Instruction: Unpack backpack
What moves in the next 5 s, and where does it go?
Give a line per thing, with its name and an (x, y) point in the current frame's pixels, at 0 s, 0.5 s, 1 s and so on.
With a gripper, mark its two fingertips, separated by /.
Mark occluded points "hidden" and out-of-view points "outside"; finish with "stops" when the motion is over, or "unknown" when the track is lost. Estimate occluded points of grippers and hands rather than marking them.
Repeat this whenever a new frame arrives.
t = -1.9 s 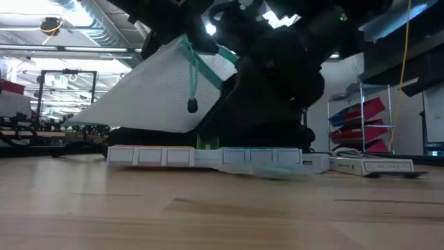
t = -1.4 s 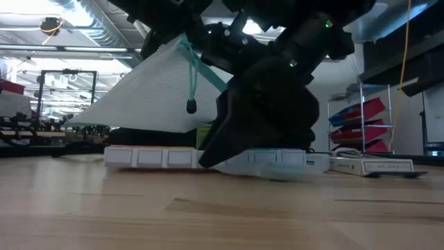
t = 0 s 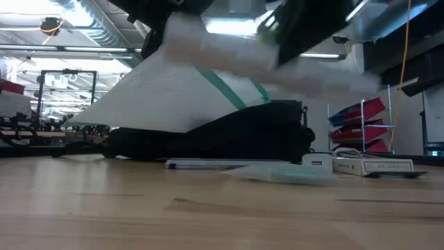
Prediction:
translucent weekly pill organizer: (271, 59) (304, 69) (265, 83) (237, 93) (225, 98) (223, 99) (223, 99) (214, 101) (189, 106) (171, 106) (153, 103)
white mesh pouch with teal zipper: (170, 94) (170, 94) (170, 94) (161, 91) (160, 92) (161, 92) (161, 92) (162, 92) (163, 92) (160, 91) (152, 87)
robot's right gripper: (271, 58)/(271, 58) (293, 67)/(293, 67) (248, 81)/(248, 81) (213, 77)/(213, 77) (239, 58)/(236, 60) (288, 56)/(282, 51) (296, 98)/(296, 98) (275, 92)/(275, 92) (254, 90)/(254, 90) (254, 107)/(254, 107) (237, 133)/(237, 133)

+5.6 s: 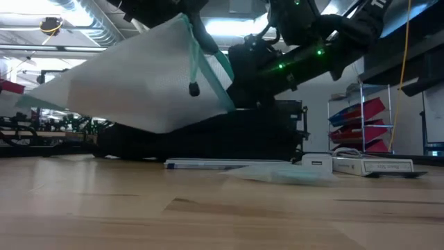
white mesh pouch with teal zipper: (142, 82) (147, 86) (151, 90) (154, 93) stops
white USB charger: (317, 163) (317, 163) (317, 163) (316, 163) (313, 162) (306, 161) (302, 154) (284, 129) (240, 62) (219, 74) hidden
robot's right gripper: (214, 102)/(214, 102) (231, 84)/(231, 84) (294, 125)/(289, 122) (325, 155)/(322, 144) (308, 166)/(310, 153) (297, 170)/(298, 159) (298, 170)/(298, 161) (281, 144)/(280, 138) (230, 62)/(231, 63) (205, 83)/(208, 87) (195, 68)/(199, 79)

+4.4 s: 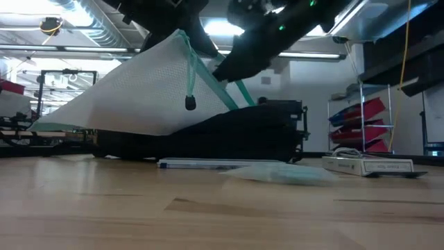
clear plastic packet with teal contents: (281, 174) (281, 174) (281, 174) (281, 174) (282, 174) (285, 173) (289, 164) (288, 140) (279, 131) (256, 147) (254, 157)
robot's right gripper: (211, 77)/(214, 80) (195, 75)/(201, 83) (239, 50)/(236, 63) (310, 77)/(281, 91) (285, 163)/(267, 159) (292, 171)/(281, 168) (289, 170)/(282, 168) (283, 162)/(281, 161) (290, 62)/(290, 62) (254, 45)/(254, 45) (263, 82)/(262, 82)

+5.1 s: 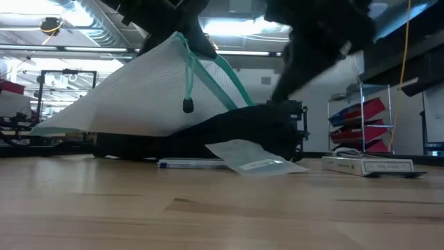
clear plastic packet with teal contents: (255, 158) (255, 159) (250, 155) (249, 131) (255, 86) (257, 67) (242, 69) (226, 72) (209, 74) (191, 75) hidden
robot's right gripper: (274, 98)/(273, 98) (248, 162)/(258, 152) (245, 163)/(251, 157) (246, 120)/(246, 119) (270, 52)/(270, 52) (258, 76)/(258, 76) (220, 85)/(220, 85) (220, 62)/(220, 62) (203, 76)/(203, 76) (178, 73)/(178, 73) (173, 56)/(175, 63)

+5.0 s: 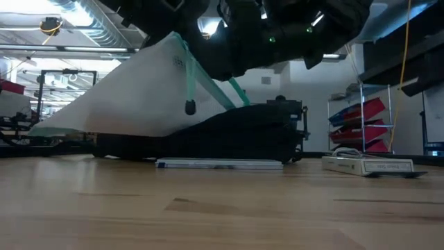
small white cardboard box: (369, 166) (369, 166) (369, 166) (367, 166) (362, 166) (358, 167) (370, 166) (371, 165) (357, 152) (307, 97) (273, 53)
robot's right gripper: (173, 56)/(175, 63) (229, 42)/(221, 60) (351, 102)/(350, 115) (343, 135)/(376, 144) (335, 149)/(371, 159) (318, 159)/(352, 168) (349, 175)/(376, 171) (350, 174)/(371, 168) (335, 157)/(350, 154) (293, 97)/(303, 101) (259, 64)/(261, 67)

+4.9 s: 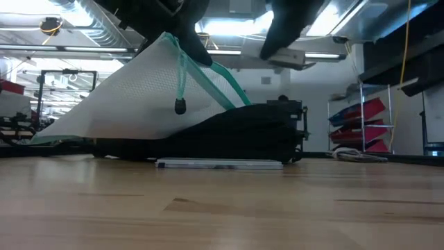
white mesh pouch with teal zipper: (151, 97) (148, 100) (145, 102) stops
robot's right gripper: (261, 56)/(264, 60) (240, 103)/(245, 110) (201, 79)/(210, 91) (192, 94)/(203, 103) (202, 77)/(210, 92) (250, 87)/(252, 85) (253, 112)/(254, 112) (234, 122)/(234, 122) (199, 109)/(199, 109) (191, 74)/(191, 74) (221, 107)/(221, 107)

